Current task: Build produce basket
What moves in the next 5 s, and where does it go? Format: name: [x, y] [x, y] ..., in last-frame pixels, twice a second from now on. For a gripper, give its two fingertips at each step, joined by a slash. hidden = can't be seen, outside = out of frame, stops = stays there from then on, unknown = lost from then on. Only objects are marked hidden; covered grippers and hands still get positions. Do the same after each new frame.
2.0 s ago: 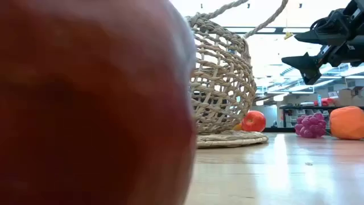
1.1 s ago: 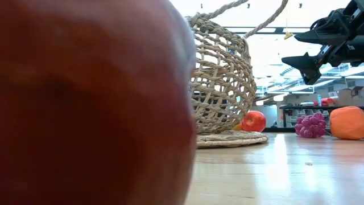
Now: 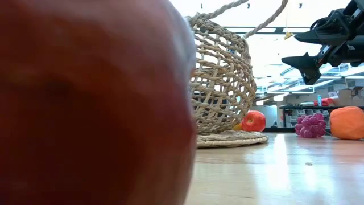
robot's left gripper: [95, 76]/[93, 74] [95, 76]/[93, 74] [95, 76]/[93, 74] [95, 76]/[93, 74] [95, 76]/[93, 74] [102, 49]/[100, 45] [108, 58]/[108, 55] [106, 77]/[107, 75] [100, 83]/[101, 80] [95, 82]/[95, 79] [93, 84]/[92, 81]

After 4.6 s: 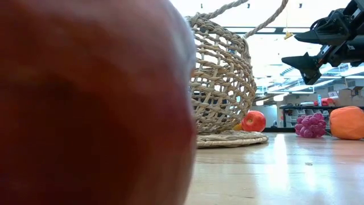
robot's left gripper: [95, 82]/[95, 79] [89, 86]/[88, 83] [82, 81]/[80, 76] [70, 97]/[65, 89] [65, 98]/[59, 89] [66, 100]/[60, 93] [65, 106]/[60, 101] [63, 107]/[60, 103] [63, 104]/[63, 103] [67, 95]/[67, 95] [72, 89]/[72, 89]

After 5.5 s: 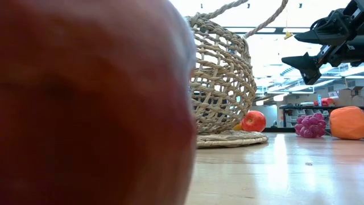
robot's left gripper: [89, 59]/[89, 59] [99, 34]/[99, 34] [116, 3]/[115, 2] outside outside outside outside outside/[152, 0] [152, 2]/[152, 2] [152, 2]/[152, 1] outside

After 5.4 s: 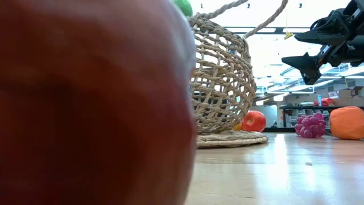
green lime: [180, 10] [189, 35] [198, 61] [200, 86] [193, 108] [193, 113] stops
robot's left gripper: [177, 2]/[177, 2] [204, 12]/[204, 12] [212, 42]/[213, 41] [209, 73]/[210, 72] [199, 95]/[199, 95] [200, 82]/[204, 81] [196, 29]/[198, 25] [154, 23]/[156, 20] [113, 59]/[117, 58] [77, 85]/[85, 85] [60, 91]/[74, 93]

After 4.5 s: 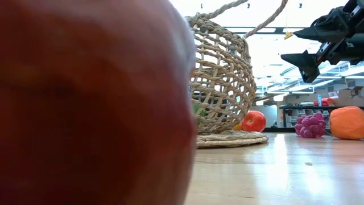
robot's left gripper: [77, 85]/[85, 85] [60, 91]/[74, 93] [51, 100]/[66, 104] [47, 105]/[60, 114] [45, 108]/[54, 118] [72, 106]/[79, 111] [63, 96]/[69, 104] [65, 91]/[75, 94] [63, 99]/[74, 101] [67, 104]/[80, 106] [63, 111]/[72, 114]

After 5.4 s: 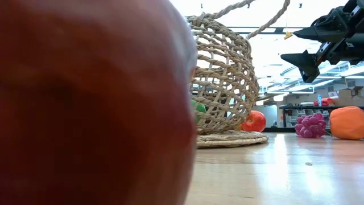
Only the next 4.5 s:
robot's left gripper: [73, 96]/[83, 101] [75, 106]/[89, 109] [73, 112]/[87, 115] [69, 125]/[82, 129] [72, 126]/[79, 128] [82, 112]/[88, 113] [115, 66]/[120, 63] [135, 28]/[136, 22] outside outside

